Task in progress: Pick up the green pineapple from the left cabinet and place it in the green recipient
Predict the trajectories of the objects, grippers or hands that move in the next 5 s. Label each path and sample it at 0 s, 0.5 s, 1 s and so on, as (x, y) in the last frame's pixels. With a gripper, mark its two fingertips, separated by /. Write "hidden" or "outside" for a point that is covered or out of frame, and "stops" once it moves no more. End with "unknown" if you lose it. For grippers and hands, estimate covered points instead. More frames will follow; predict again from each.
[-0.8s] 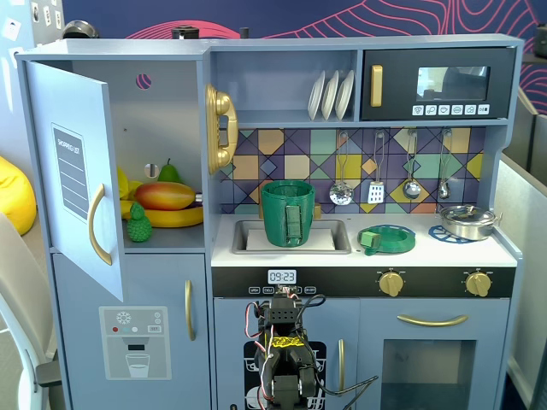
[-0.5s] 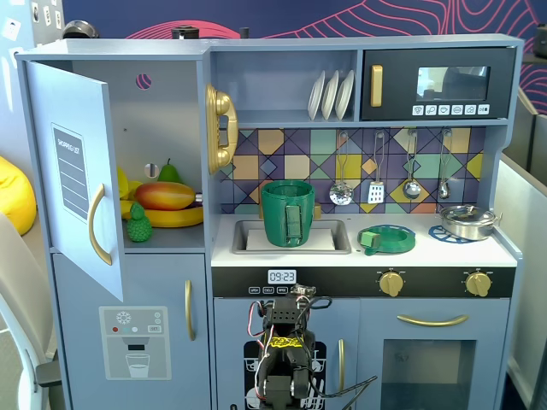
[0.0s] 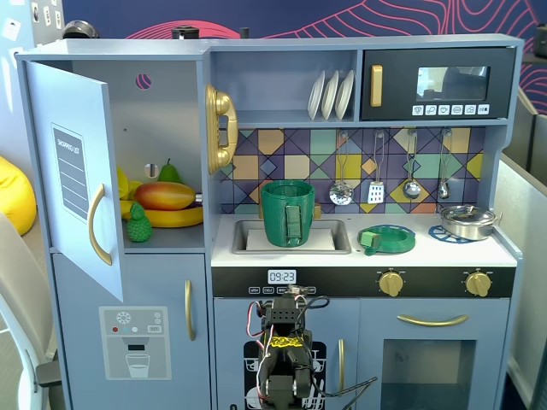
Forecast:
green toy pineapple: (138, 224) (138, 224) (138, 224) (138, 224) (138, 224) (138, 224) (138, 224) (140, 221) (152, 219) (175, 219) hidden
gripper: (291, 366)/(291, 367) (207, 284)/(207, 285) (175, 247)/(177, 260) (165, 228)/(168, 246) (154, 216)/(159, 235) (154, 209)/(158, 230) (149, 208)/(153, 229) (139, 209)/(143, 230) (138, 206)/(140, 212) (184, 196)/(187, 202) (270, 161)/(272, 168)

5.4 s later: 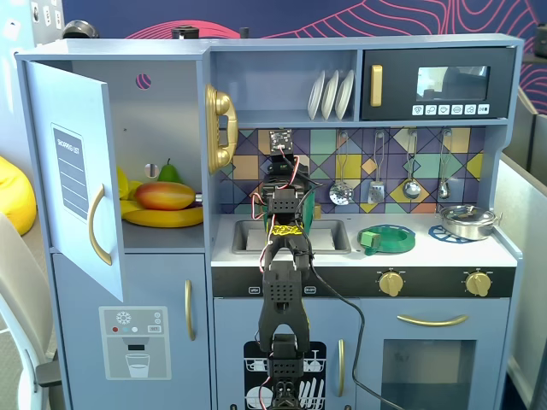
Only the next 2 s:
gripper: (288, 147)/(289, 153) (289, 155)/(290, 163) (290, 153)/(290, 171) (285, 182)/(287, 200) (300, 273)/(299, 289)

